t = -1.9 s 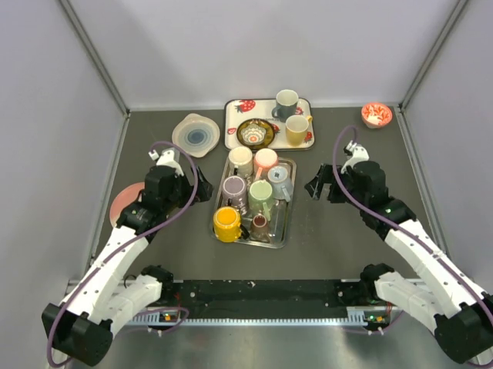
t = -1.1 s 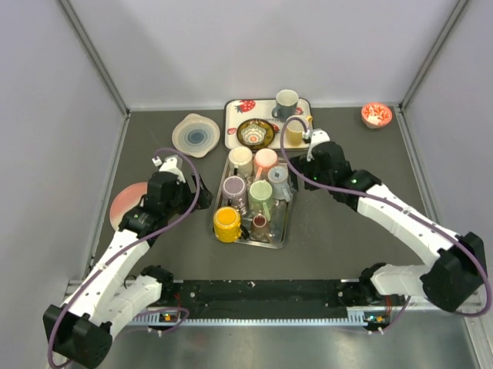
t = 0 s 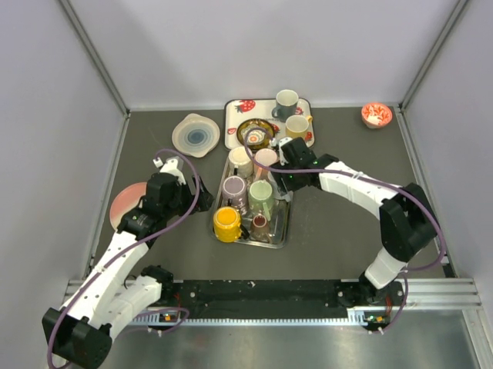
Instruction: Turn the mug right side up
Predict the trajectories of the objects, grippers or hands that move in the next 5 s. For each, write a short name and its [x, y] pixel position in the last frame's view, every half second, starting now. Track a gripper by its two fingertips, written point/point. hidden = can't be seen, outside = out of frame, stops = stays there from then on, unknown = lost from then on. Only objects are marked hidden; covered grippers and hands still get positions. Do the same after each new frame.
light blue footed mug: [280, 183] [280, 183] [280, 183] [280, 182] [280, 182] [284, 184] [290, 175] [285, 165] [285, 159] stops
robot's left gripper: [191, 202]/[213, 198] [191, 202]/[213, 198] [191, 203]/[213, 199] [191, 204]/[213, 200] [191, 205]/[213, 201] [191, 205]/[213, 201] [202, 198]/[221, 194] [249, 190]/[258, 193] [270, 186]/[276, 187] [273, 183]/[278, 187] [279, 178]/[282, 179]
robot's right gripper: [280, 190]/[294, 183] [282, 190]/[291, 186] [279, 188]/[291, 182] [283, 187]/[288, 184] [283, 187]/[283, 187] [289, 190]/[289, 190] [299, 183]/[299, 183] [289, 179]/[289, 179] [287, 173]/[287, 173] stops

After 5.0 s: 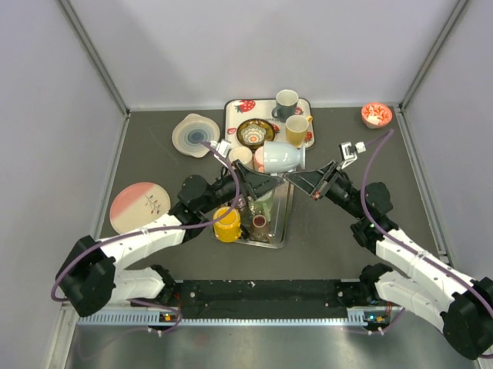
light blue footed mug: [283, 158] [288, 155] [285, 157] [246, 150] [193, 154] [198, 166] stops
robot's left gripper: [279, 177]/[282, 179] [282, 170]/[282, 171] [283, 173]/[283, 173] [244, 168]/[246, 169] [189, 170]/[191, 169] [199, 182]/[202, 181] [196, 179]/[198, 179] [187, 178]/[201, 175] [174, 168]/[197, 162] [186, 199]/[210, 193] [188, 204]/[212, 198]
robot's right gripper: [285, 174]/[285, 174] [287, 171]/[287, 171] [286, 179]/[287, 178] [295, 189]/[305, 183] [308, 195]/[322, 192] [306, 202]/[320, 200] [305, 204]/[319, 202] [304, 205]/[318, 202] [288, 212]/[306, 206] [266, 237]/[280, 225] [270, 239]/[277, 232]

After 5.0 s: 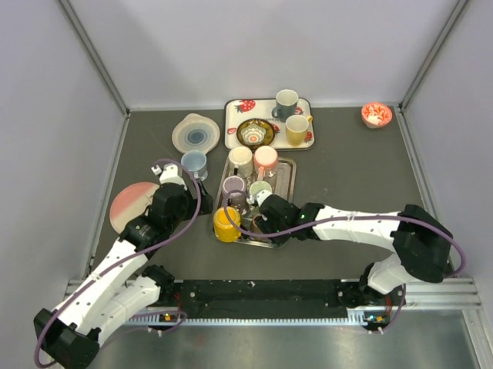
small brown patterned mug: [260, 228] [259, 227] [259, 226] [260, 226] [269, 213] [281, 181] [283, 170] [285, 165] [287, 163] [288, 162] [283, 159]
robot's left gripper: [188, 204]/[211, 198] [188, 204]/[211, 198] [188, 204]/[211, 199] [187, 204]/[210, 199] [185, 195]/[208, 189] [231, 181]/[242, 185] [262, 188]/[267, 194] [272, 173]/[273, 178] [278, 178]/[278, 179] [279, 178]/[279, 178] [274, 174]/[274, 174]
robot's right gripper: [270, 240]/[277, 233] [262, 234]/[269, 228] [266, 231]/[266, 230] [269, 230]/[269, 230] [279, 219]/[279, 219] [285, 192]/[285, 192] [283, 180]/[283, 180] [282, 179]/[282, 179] [283, 177]/[283, 177] [283, 177]/[283, 177] [280, 187]/[282, 185]

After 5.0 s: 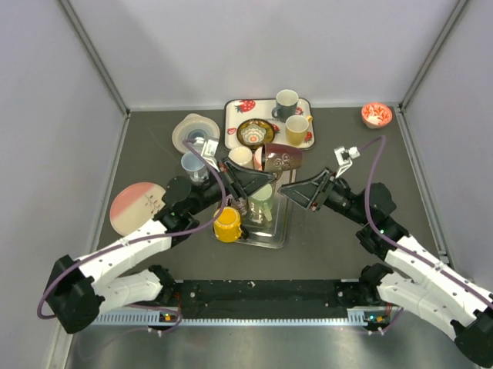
small brown patterned mug: [282, 159] [216, 163] [188, 182] [180, 180] [173, 178] stops
robot's left gripper: [273, 174]/[273, 174] [218, 177]/[218, 177] [187, 197]/[187, 197] [173, 203]/[173, 203] [174, 198]/[174, 198] [176, 184]/[176, 184] [172, 184]/[175, 183] [157, 184]/[174, 178] [181, 200]/[209, 194] [196, 222]/[219, 212] [196, 217]/[219, 210]
robot's right gripper: [280, 188]/[282, 186] [293, 199]/[298, 195] [299, 204]/[304, 201] [301, 206]/[307, 202] [301, 207]/[307, 203] [301, 207]/[307, 204] [300, 207]/[307, 204] [300, 207]/[307, 204] [295, 209]/[304, 205] [271, 216]/[286, 208] [264, 211]/[280, 204]

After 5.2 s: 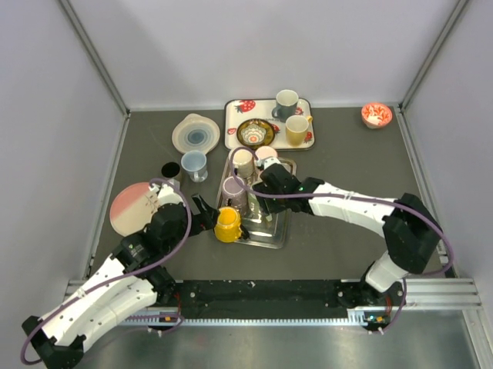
light green mug: [261, 198] [261, 198] [262, 197] [270, 189] [285, 178] [292, 169] [294, 162] [296, 159] [301, 157] [305, 152] [308, 153]
robot's left gripper: [195, 218]/[217, 211] [193, 218]/[216, 212] [193, 218]/[216, 212] [194, 215]/[217, 210] [241, 193]/[257, 195] [276, 191]/[282, 197] [286, 184]/[290, 189] [294, 180]/[295, 182] [298, 182]/[299, 182] [299, 173]/[301, 173] [301, 159]/[304, 160]
robot's right gripper: [262, 209]/[277, 203] [264, 207]/[274, 203] [267, 205]/[269, 204] [278, 206]/[280, 206] [300, 188]/[301, 188] [299, 180]/[300, 180] [299, 177]/[299, 177] [299, 176]/[299, 176] [302, 180]/[302, 180] [309, 187]/[317, 183] [351, 186]/[367, 188]

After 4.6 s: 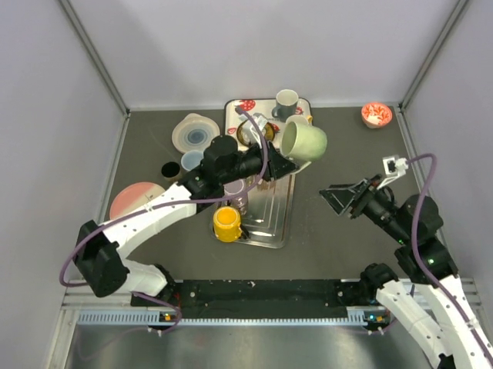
light green mug: [303, 144] [310, 157] [314, 159] stops
robot's left gripper: [297, 164]/[299, 165] [300, 169]/[303, 170] [302, 167]/[305, 168] [302, 176]/[305, 178] [300, 167]/[314, 174] [257, 149]/[286, 154] [229, 199]/[250, 190] [242, 225]/[253, 214] [230, 234]/[242, 222] [232, 231]/[241, 220] [236, 229]/[240, 225]
robot's right gripper: [320, 188]/[330, 185] [357, 187]/[373, 191] [358, 192]/[376, 197] [358, 196]/[376, 200] [357, 198]/[374, 202] [356, 200]/[373, 203] [343, 204]/[359, 206] [339, 204]/[353, 206] stops

